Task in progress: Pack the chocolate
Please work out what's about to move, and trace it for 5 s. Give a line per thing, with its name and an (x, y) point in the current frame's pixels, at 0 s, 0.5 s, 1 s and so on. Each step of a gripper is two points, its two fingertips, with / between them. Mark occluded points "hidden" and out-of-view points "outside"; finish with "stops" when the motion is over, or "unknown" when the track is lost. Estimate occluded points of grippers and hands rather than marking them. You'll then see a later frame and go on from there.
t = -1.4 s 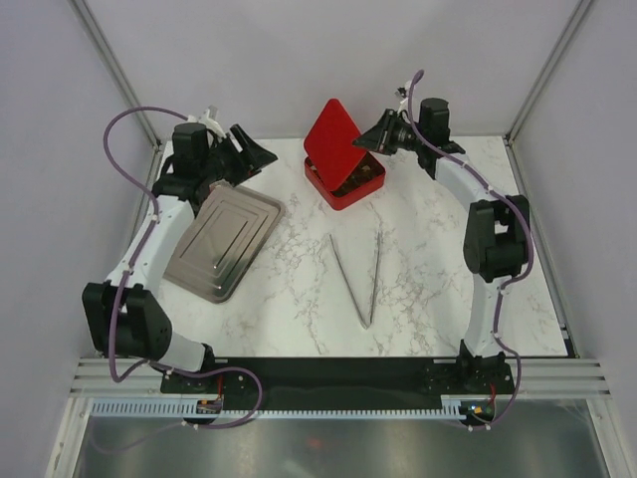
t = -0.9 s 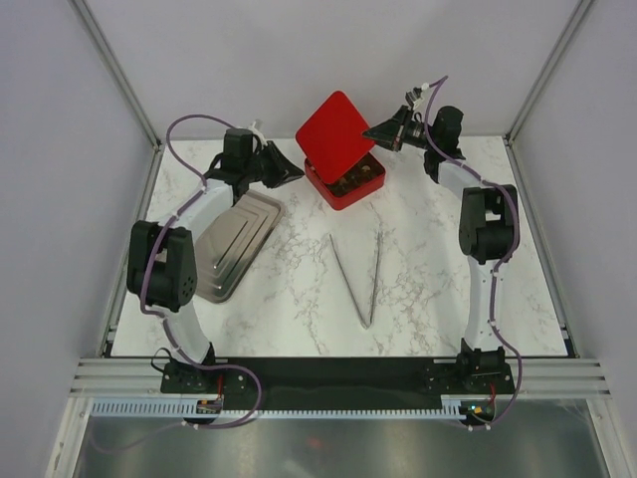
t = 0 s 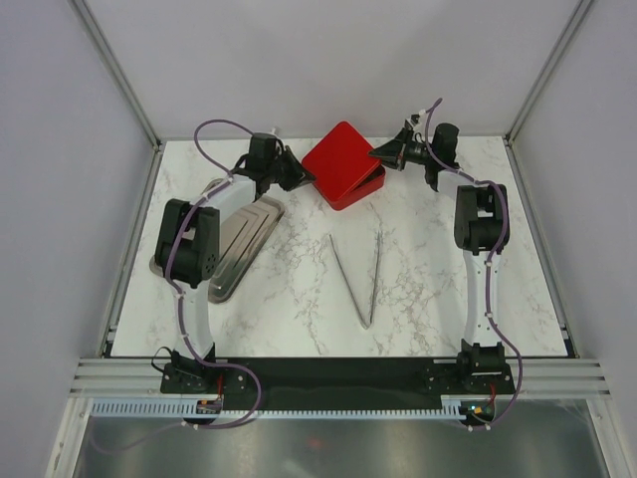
red box lid: (341, 159) (346, 160) (349, 162) (350, 164) (350, 164) stops
robot's left gripper: (314, 179)/(314, 179) (318, 183)/(318, 183) (323, 182)/(323, 182) (326, 177)/(326, 177) (326, 177)/(327, 177) (327, 177)/(327, 177) (327, 177)/(327, 177) (311, 157)/(318, 153) (280, 191)/(290, 187) (273, 204)/(282, 201) (258, 205)/(274, 204)
robot's right gripper: (369, 156)/(369, 158) (374, 159)/(374, 161) (382, 155)/(382, 162) (394, 158)/(396, 167) (391, 157)/(396, 166) (382, 163)/(389, 169) (387, 162)/(392, 164) (397, 138)/(397, 139) (334, 130)/(334, 130) (335, 154)/(335, 154) (349, 136)/(354, 139)

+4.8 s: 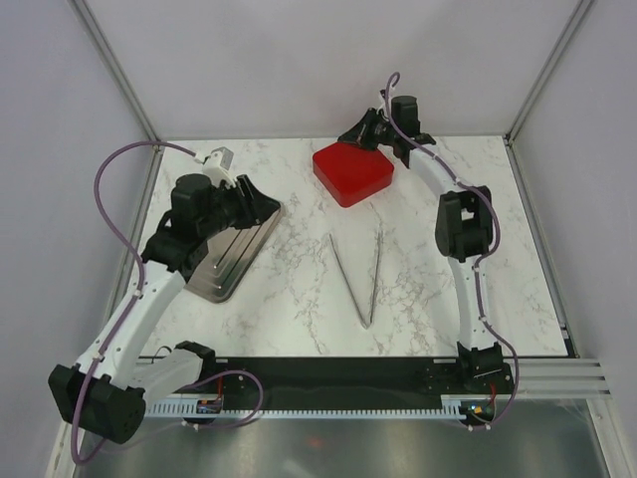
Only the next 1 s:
robot's left gripper: (265, 206)/(277, 204) (251, 208)/(278, 211) (251, 226)/(278, 233)
robot's right gripper: (340, 140)/(340, 140) (366, 183)/(392, 184) (394, 232)/(423, 234)

